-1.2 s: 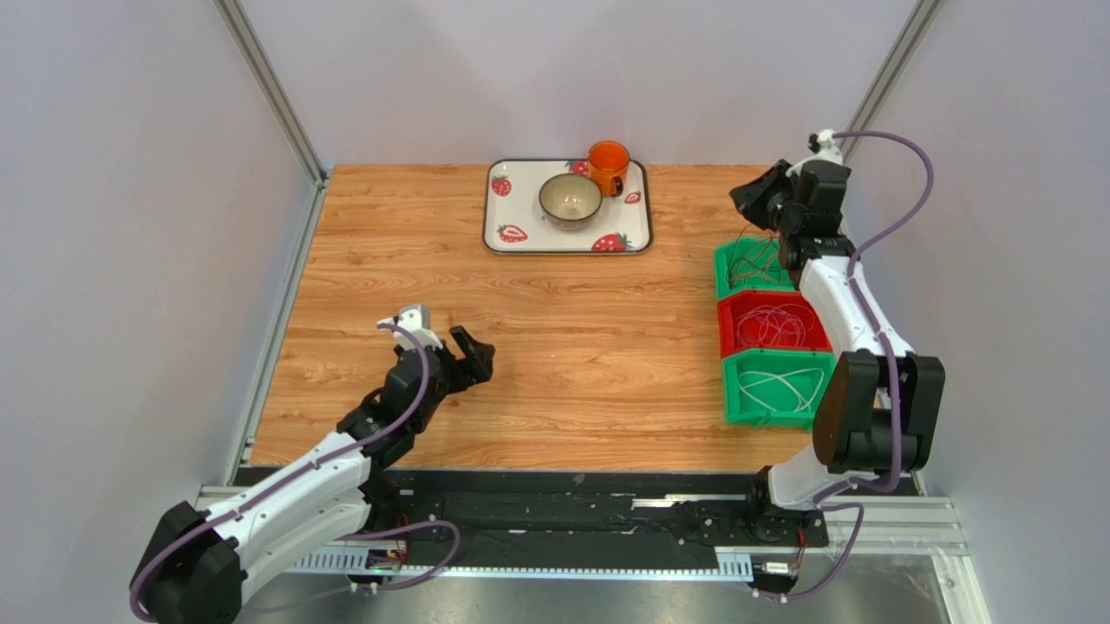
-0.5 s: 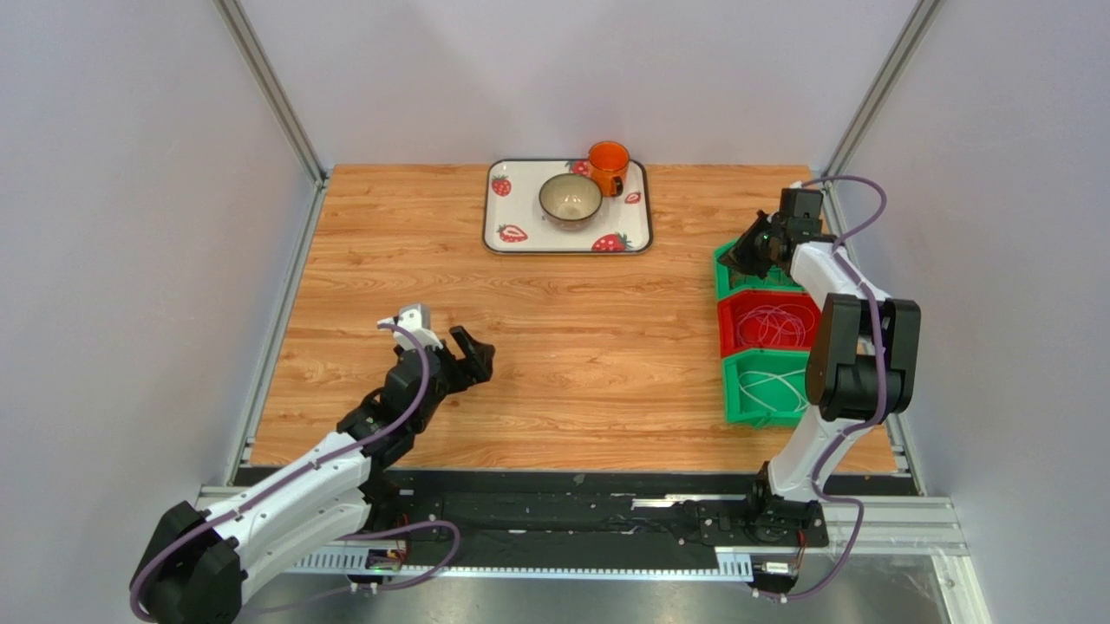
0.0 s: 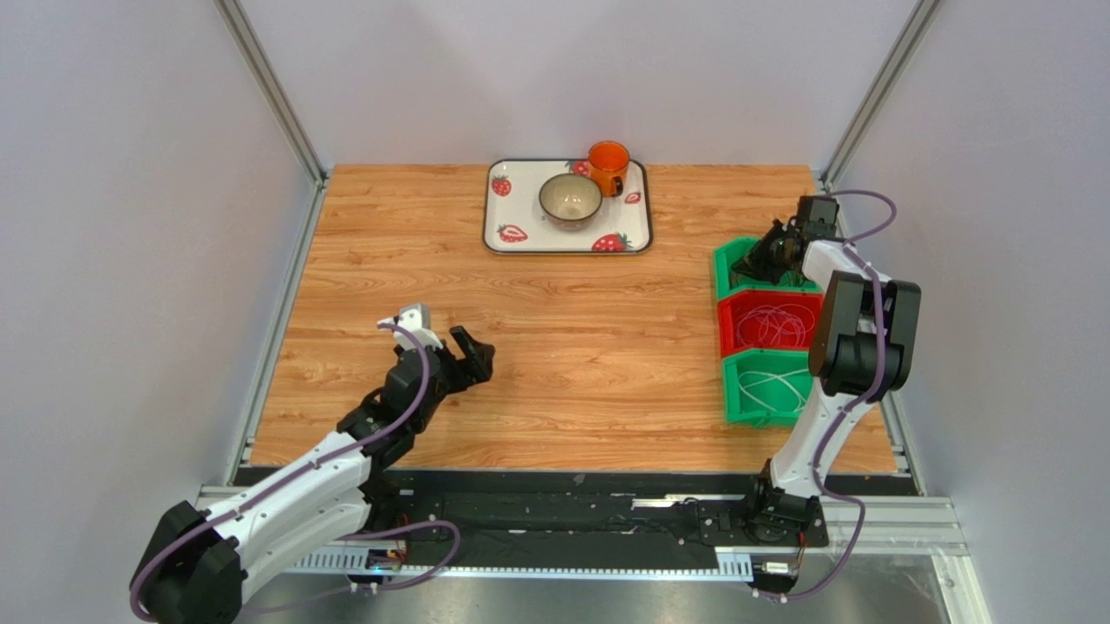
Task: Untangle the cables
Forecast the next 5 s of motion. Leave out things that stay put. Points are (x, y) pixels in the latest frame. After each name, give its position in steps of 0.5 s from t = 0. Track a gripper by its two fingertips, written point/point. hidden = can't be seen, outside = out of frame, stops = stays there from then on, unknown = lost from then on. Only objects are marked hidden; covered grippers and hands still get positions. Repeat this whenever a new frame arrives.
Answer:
robot's left gripper: (454, 355)/(490, 346) (454, 357)/(491, 347) (454, 357)/(491, 347) (453, 357)/(492, 347) (448, 357)/(485, 343) (451, 358)/(488, 344) (431, 316)/(476, 305) (350, 283)/(401, 274) (362, 269)/(411, 272) (392, 279)/(436, 290) (388, 287)/(429, 296)
robot's right gripper: (734, 266)/(734, 266) (724, 254)/(724, 254) (696, 222)/(697, 223) (634, 238)/(671, 249) (605, 322)/(645, 323) (582, 385)/(624, 374) (589, 370)/(632, 361) stops

